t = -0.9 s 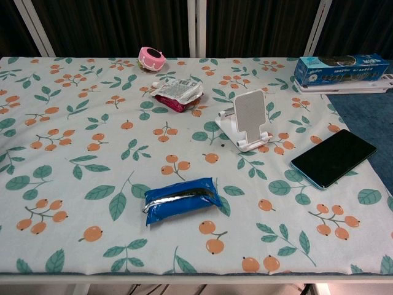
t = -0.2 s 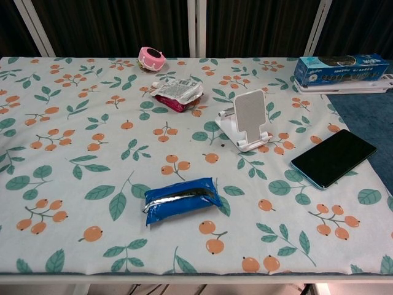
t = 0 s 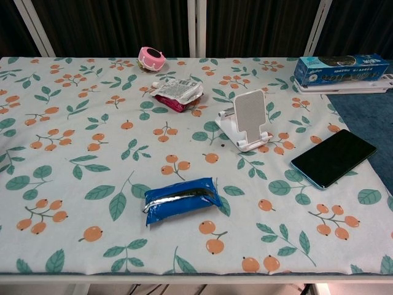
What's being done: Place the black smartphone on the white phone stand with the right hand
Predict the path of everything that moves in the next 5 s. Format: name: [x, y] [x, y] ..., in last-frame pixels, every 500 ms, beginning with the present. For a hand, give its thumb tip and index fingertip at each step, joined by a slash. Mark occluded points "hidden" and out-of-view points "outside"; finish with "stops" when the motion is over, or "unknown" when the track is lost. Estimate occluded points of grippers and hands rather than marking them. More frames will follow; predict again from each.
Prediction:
black smartphone: [333, 159] [333, 159] [333, 159] [333, 159] [333, 159] [334, 159] [333, 156] [332, 134] [337, 55] [311, 53] [280, 67]
five-fingered robot hand: outside [392, 160]/[344, 112] [373, 164]/[318, 114] [364, 167]/[316, 123] [361, 167]/[323, 136] [358, 167]/[323, 140] [357, 163]/[323, 137] [356, 143]/[324, 114] [359, 65]/[327, 28] [339, 35]/[290, 26] [303, 40]/[253, 49]

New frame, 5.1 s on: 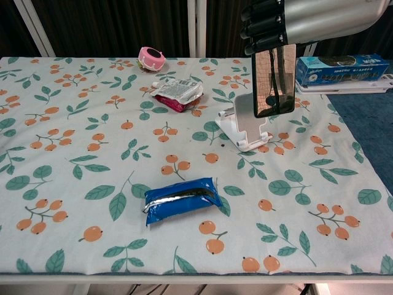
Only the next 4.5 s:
black smartphone: [274, 69] [259, 75] [255, 83] [256, 90] [255, 95] [256, 95] [249, 97] stops
five-fingered robot hand: [296, 42]/[246, 53] [279, 51]/[232, 63] [275, 61]/[228, 73] [276, 70]/[230, 81] [275, 75]/[229, 87] [277, 75]/[229, 88] [280, 74]/[211, 93] [282, 70]/[211, 87] [281, 47]/[213, 48] outside

